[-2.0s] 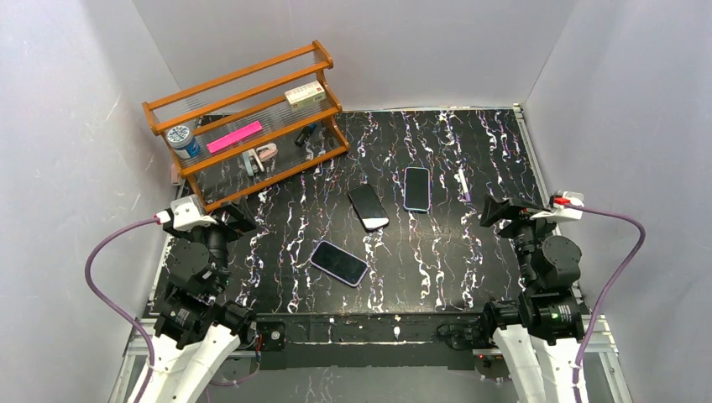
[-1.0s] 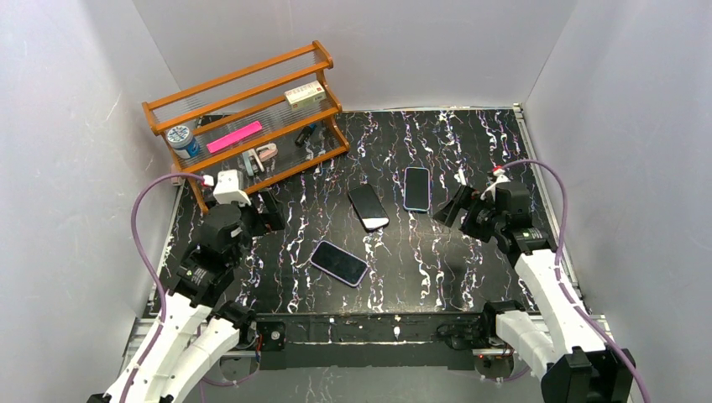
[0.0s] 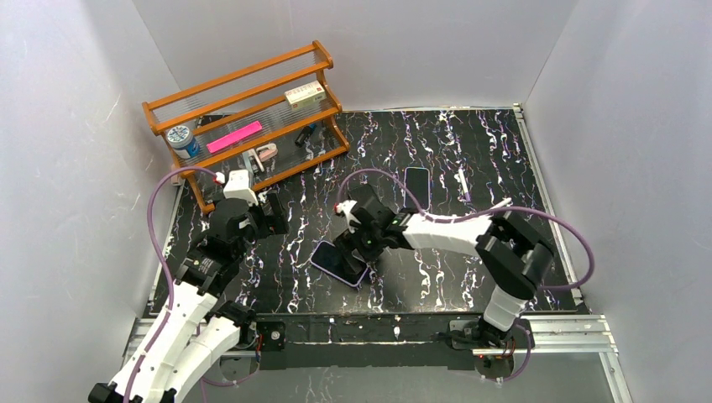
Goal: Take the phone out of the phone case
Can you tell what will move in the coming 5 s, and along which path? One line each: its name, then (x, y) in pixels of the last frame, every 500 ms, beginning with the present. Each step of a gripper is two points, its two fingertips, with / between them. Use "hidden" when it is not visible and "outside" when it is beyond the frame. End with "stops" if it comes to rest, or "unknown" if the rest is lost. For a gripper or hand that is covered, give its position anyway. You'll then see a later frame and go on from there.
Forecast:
black-screen smartphone: (338, 263) (336, 266) (334, 268) (350, 251) (350, 249) (347, 249) (345, 248) (345, 245) (339, 230) (331, 212) (330, 205)
lavender phone case: (338, 263) (336, 266) (334, 268) (350, 251) (350, 249) (347, 249) (345, 248) (345, 245) (339, 230) (331, 212) (330, 205)
left gripper: (275, 193)/(287, 232) (273, 194)/(285, 233) (272, 193)/(285, 232) (277, 193)/(294, 230) (289, 197)/(309, 232) (301, 201)/(324, 233) (308, 204)/(332, 233) (314, 215)/(338, 236) (331, 220)/(328, 230) (323, 206)/(317, 216) (321, 200)/(315, 212)
right gripper: (337, 240)/(355, 269) (315, 257)/(335, 291) (312, 258)/(333, 293) (336, 241)/(353, 270) (340, 233)/(353, 264) (342, 227)/(350, 261) (342, 224)/(347, 259) (346, 222)/(350, 257) (359, 215)/(352, 245) (358, 222)/(370, 241) (347, 223)/(365, 239)

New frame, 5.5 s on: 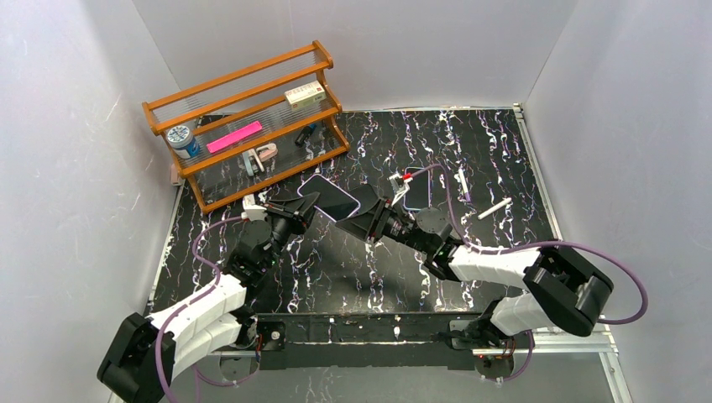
right gripper: (336, 224)/(360, 237) (334, 224)/(357, 237) (331, 224)/(353, 236) (347, 205)/(347, 225) (354, 200)/(350, 234) (352, 200)/(349, 238) (349, 198)/(348, 236) (350, 199)/(353, 230) (350, 198)/(353, 236) stops

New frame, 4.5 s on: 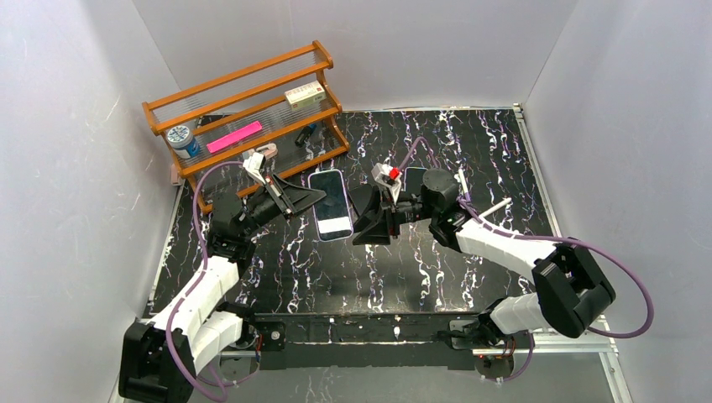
left gripper: (326, 194)/(319, 200) (326, 193)/(319, 200) (326, 193)/(318, 199) (324, 188)/(317, 196) (322, 185)/(315, 194) (320, 183)/(314, 192) (320, 182)/(313, 191) (318, 182)/(312, 191) (319, 183)/(313, 193) (333, 191)/(323, 199) (323, 172)/(342, 207)
right gripper: (350, 196)/(353, 243) (350, 196)/(352, 240) (349, 197)/(350, 236) (348, 197)/(346, 234) (347, 197)/(342, 234) (347, 197)/(340, 233) (347, 198)/(341, 229) (346, 200)/(345, 217) (345, 199)/(348, 212) (349, 206)/(353, 216) (357, 211)/(360, 224)

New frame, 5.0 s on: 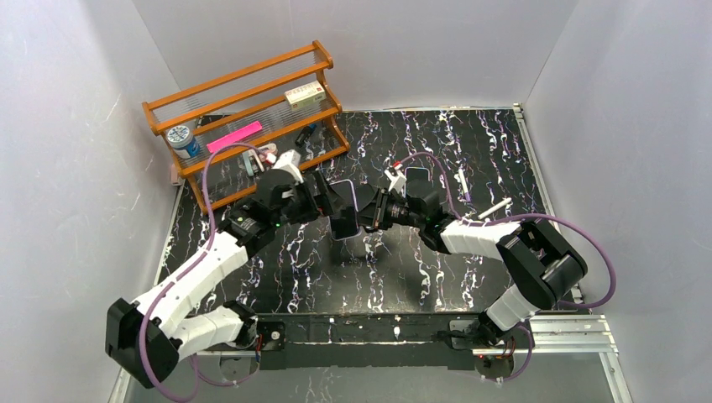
black-screen smartphone: (344, 209) (350, 216) (356, 221) hidden hidden hidden hidden hidden hidden (306, 224) (306, 224)
lavender phone case: (344, 209) (350, 216) (356, 220) (358, 219) (359, 218) (360, 216) (362, 213) (368, 199) (363, 211) (362, 213) (356, 215)
left gripper: (323, 171)/(343, 207) (361, 200)/(360, 238) (374, 210)/(367, 243) (378, 215)/(369, 245) (382, 220)/(373, 245) (387, 223)/(377, 246) (386, 224)/(375, 247) (375, 229)/(364, 251) (368, 218)/(357, 237) (373, 219)/(363, 237) (360, 213)/(353, 235)
right gripper: (357, 212)/(360, 224) (365, 214)/(368, 226) (371, 214)/(373, 228) (373, 213)/(375, 227) (374, 211)/(377, 225) (377, 208)/(379, 223) (376, 208)/(379, 222) (370, 209)/(376, 217) (371, 215)/(375, 224) (371, 216)/(376, 225) (365, 218)/(370, 227)

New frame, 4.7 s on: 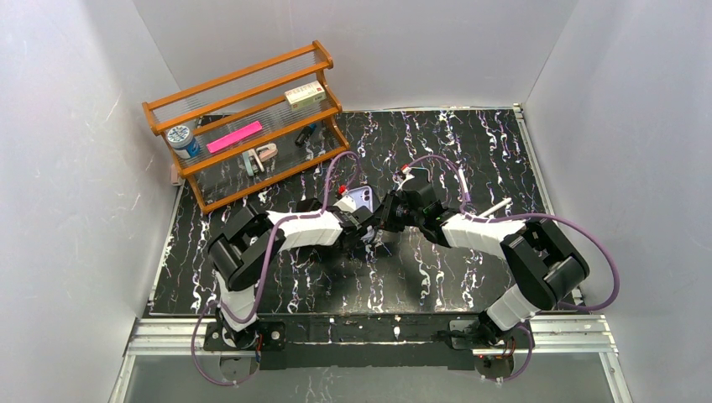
lavender phone case: (362, 214) (351, 216) (341, 218) (333, 220) stops
smartphone in black case: (368, 207) (368, 207) (368, 207) (368, 207) (368, 207) (368, 207) (368, 207) (369, 207) (376, 215) (381, 228) (375, 234)
left gripper: (375, 219)/(365, 237) (346, 207)/(341, 233) (318, 195)/(318, 229) (295, 186)/(299, 226) (287, 186)/(294, 227) (280, 188)/(290, 228) (281, 189)/(291, 229) (285, 189)/(295, 229) (296, 187)/(310, 225) (317, 185)/(335, 219) (340, 185)/(360, 218)
right gripper: (372, 216)/(376, 226) (359, 220)/(365, 228) (347, 223)/(355, 231) (340, 216)/(342, 231) (346, 192)/(337, 226) (350, 184)/(355, 220) (349, 189)/(365, 220) (349, 191)/(370, 219) (357, 197)/(374, 227) (364, 208)/(374, 238) (364, 213)/(367, 240)

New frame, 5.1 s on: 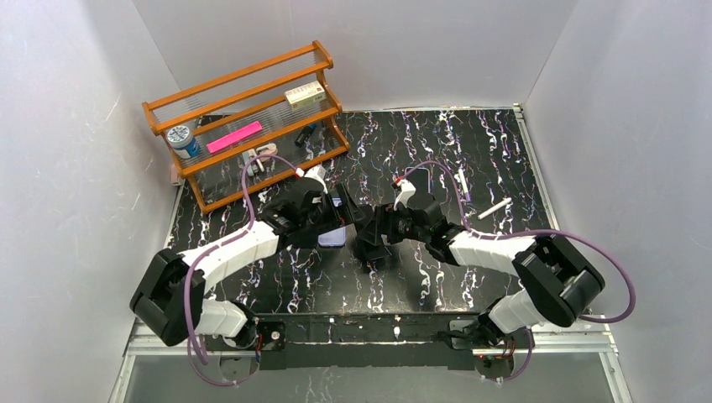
smartphone in black case: (372, 234) (364, 228) (354, 223) (344, 218) (338, 204) (337, 199) (336, 196) (330, 193) (331, 200) (327, 201) (329, 209)
left gripper: (343, 185)/(363, 217) (344, 190)/(361, 220) (342, 198)/(346, 219) (340, 206)/(332, 218) (331, 196)/(322, 208) (330, 191)/(322, 204) (329, 188)/(320, 201) (322, 184)/(314, 200) (325, 190)/(316, 202) (324, 191)/(314, 201) (330, 197)/(320, 205)
right gripper: (365, 214)/(363, 239) (365, 217)/(363, 237) (363, 217)/(372, 236) (362, 217)/(381, 235) (361, 220)/(380, 235) (355, 220)/(376, 234) (352, 218)/(375, 233) (347, 216)/(371, 231) (349, 219)/(367, 237) (366, 214)/(356, 235) (358, 221)/(352, 246)

